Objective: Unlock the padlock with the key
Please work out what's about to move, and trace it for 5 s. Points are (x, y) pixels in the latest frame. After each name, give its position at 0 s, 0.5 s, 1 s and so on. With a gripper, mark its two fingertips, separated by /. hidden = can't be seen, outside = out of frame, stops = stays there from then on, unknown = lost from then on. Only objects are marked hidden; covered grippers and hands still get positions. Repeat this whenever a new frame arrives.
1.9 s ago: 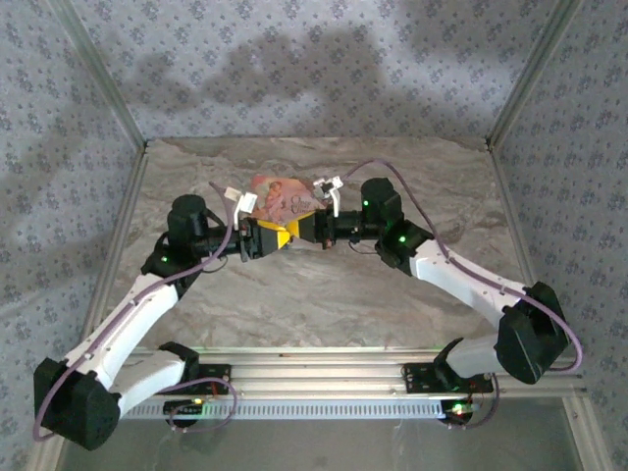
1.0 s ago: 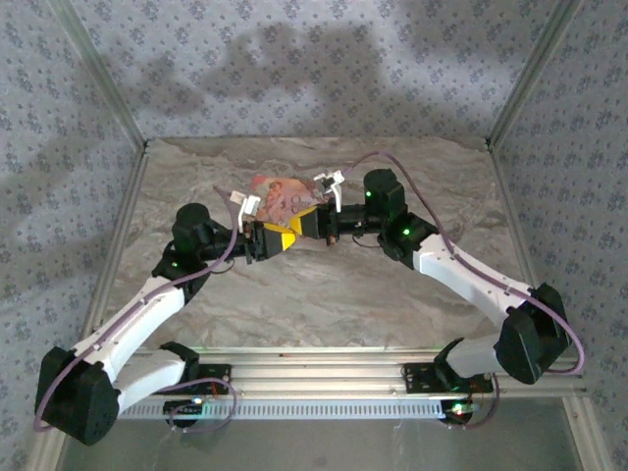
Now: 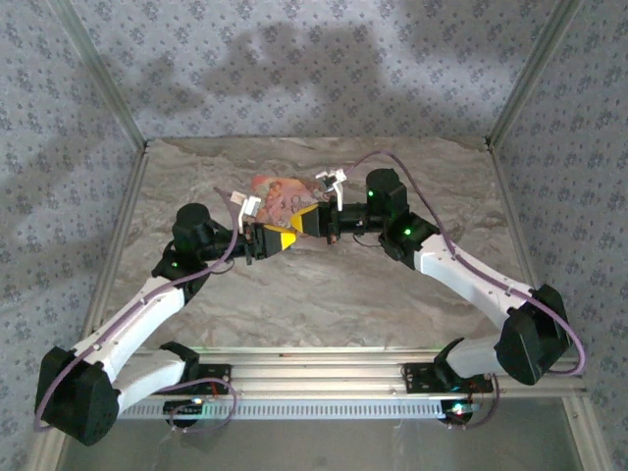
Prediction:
small silver key: (298, 235) (280, 236) (269, 233) (268, 225) (268, 219) (268, 218) (270, 228) (281, 246) (294, 263) stops
robot's left gripper: (293, 236)/(294, 237) (277, 235)/(278, 235) (264, 234)/(264, 234) (263, 225)/(263, 225) (261, 219)/(261, 219) (264, 221)/(264, 221) (261, 227)/(266, 229) (275, 240)/(278, 248) (289, 252)/(290, 261) (292, 258)/(293, 265) (293, 262)/(293, 262)
robot's right gripper: (291, 221)/(291, 221) (306, 206)/(316, 203) (308, 216)/(318, 219) (288, 220)/(295, 219) (276, 223)/(281, 221) (272, 218)/(275, 218) (276, 219)/(276, 219) (295, 252)/(295, 252) (298, 259)/(298, 259) (298, 260)/(298, 260) (295, 258)/(299, 249)

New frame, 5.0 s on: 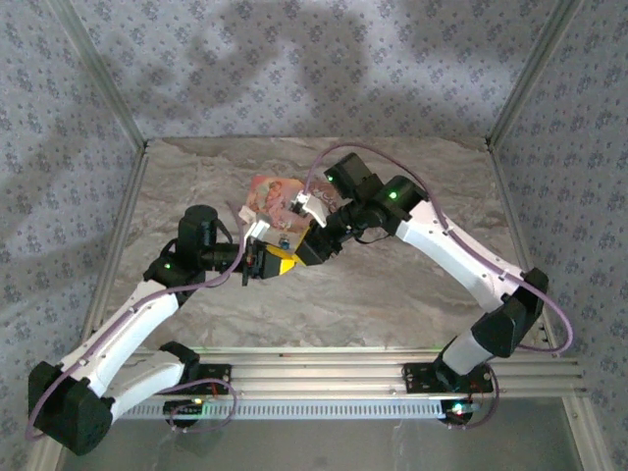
pink illustrated box: (289, 212) (289, 212) (289, 212) (290, 212) (294, 212) (309, 215) (309, 215) (309, 215) (311, 216) stops
small blue padlock: (285, 243) (285, 243) (285, 243) (285, 243) (289, 244) (305, 246) hidden hidden hidden hidden hidden
small silver key: (296, 262) (297, 251) (252, 233) (231, 225) (247, 220) (263, 224) (269, 230) (261, 239) (264, 257) (268, 274) (269, 279)
robot's left gripper: (293, 262)/(293, 262) (292, 253)/(292, 254) (248, 231)/(249, 231) (225, 226)/(225, 226) (246, 220)/(246, 220) (257, 224)/(258, 224) (266, 230)/(266, 230) (256, 238)/(257, 238) (255, 270)/(255, 270) (262, 279)/(263, 279) (267, 282)/(267, 282)
robot's right gripper: (295, 258)/(299, 250) (319, 212)/(329, 204) (294, 231)/(309, 229) (299, 232)/(316, 233) (308, 232)/(323, 234) (313, 251)/(331, 251) (305, 250)/(323, 250) (300, 248)/(319, 249) (306, 247)/(315, 248) (308, 251)/(312, 250) (313, 254)/(315, 253)

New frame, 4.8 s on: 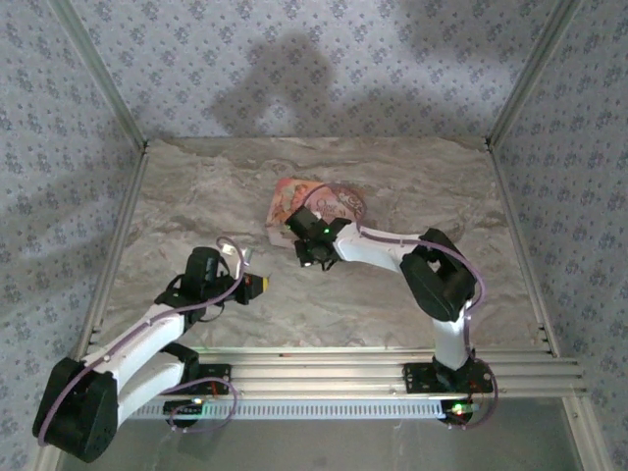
pink illustrated box: (315, 216) (314, 216) (313, 216) (313, 215) (314, 214) (314, 217) (305, 224) (299, 225) stops
small silver key: (270, 279) (269, 279) (267, 280) (267, 280) (267, 281) (269, 281) (278, 286) (287, 290) (294, 279) (293, 269) (290, 261)
robot's left gripper: (265, 281)/(266, 281) (266, 283)/(266, 283) (263, 283)/(263, 283) (263, 283)/(263, 283) (263, 284)/(263, 284) (264, 284)/(265, 284) (274, 286)/(274, 286) (280, 292)/(280, 292) (292, 277)/(293, 277) (288, 271)/(288, 271) (286, 267)/(286, 267)
robot's right gripper: (310, 253)/(313, 252) (311, 253)/(326, 247) (308, 249)/(324, 246) (311, 246)/(327, 245) (313, 248)/(324, 248) (312, 251)/(318, 250) (306, 261)/(312, 260) (301, 260)/(306, 260) (300, 259)/(306, 260) (297, 253)/(302, 254) (293, 248)/(298, 250)

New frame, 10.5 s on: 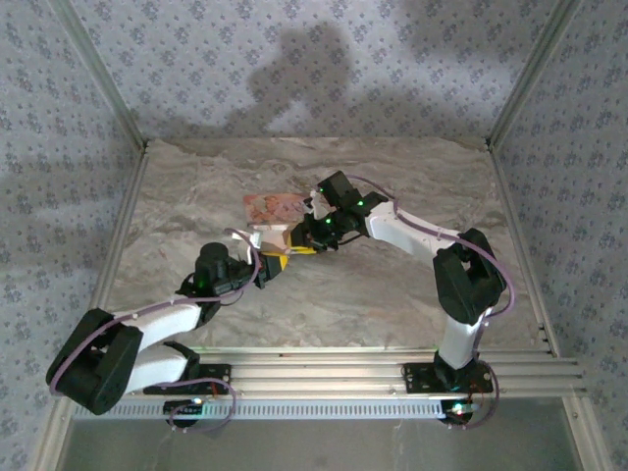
small silver key: (289, 251) (291, 251) (292, 250) (292, 249) (285, 253) (276, 259) (275, 244) (276, 228) (276, 225) (276, 227) (279, 246)
robot's left gripper: (285, 257)/(286, 257) (288, 256)/(288, 257) (290, 255)/(290, 255) (288, 251)/(289, 251) (284, 252)/(285, 252) (268, 261)/(268, 262) (269, 246)/(269, 246) (272, 228)/(272, 228) (272, 226)/(272, 226) (271, 228)/(271, 228) (273, 247)/(277, 251)
robot's right gripper: (290, 248)/(294, 250) (291, 247)/(296, 249) (291, 247)/(295, 248) (292, 250)/(296, 251) (292, 250)/(296, 252) (278, 261)/(297, 264) (297, 242)/(310, 246) (285, 226)/(293, 229) (280, 223)/(284, 225) (279, 223)/(279, 223) (285, 238)/(285, 238)

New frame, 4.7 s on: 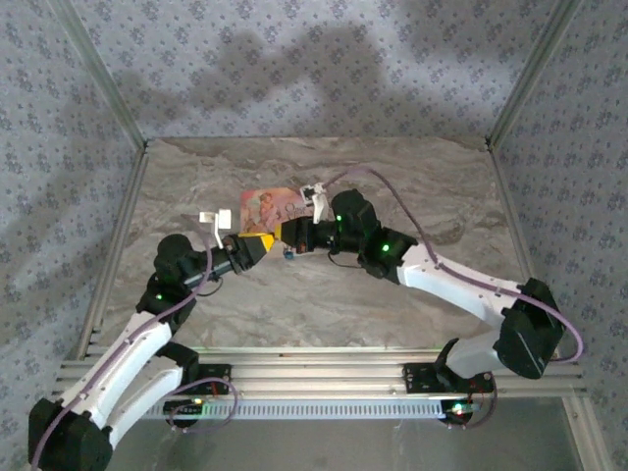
small silver key: (276, 236) (282, 253) (286, 252) (289, 252) (289, 252) (279, 257) (263, 268) (246, 278) (246, 280) (252, 280) (269, 273)
robot's left gripper: (267, 236)/(272, 238) (275, 250)/(278, 255) (283, 251)/(285, 255) (285, 249)/(286, 253) (285, 252)/(285, 252) (280, 256)/(281, 256) (253, 269)/(253, 269) (243, 281)/(243, 281) (243, 283)/(243, 283) (245, 285)/(246, 285) (266, 280)/(266, 280)
robot's right gripper: (277, 230)/(277, 230) (291, 245)/(291, 245) (288, 247)/(288, 247) (286, 247)/(286, 247) (287, 244)/(287, 244) (282, 245)/(293, 238) (294, 258)/(313, 256) (283, 252)/(302, 251) (283, 250)/(300, 250) (289, 251)/(295, 251) (303, 247)/(309, 247)

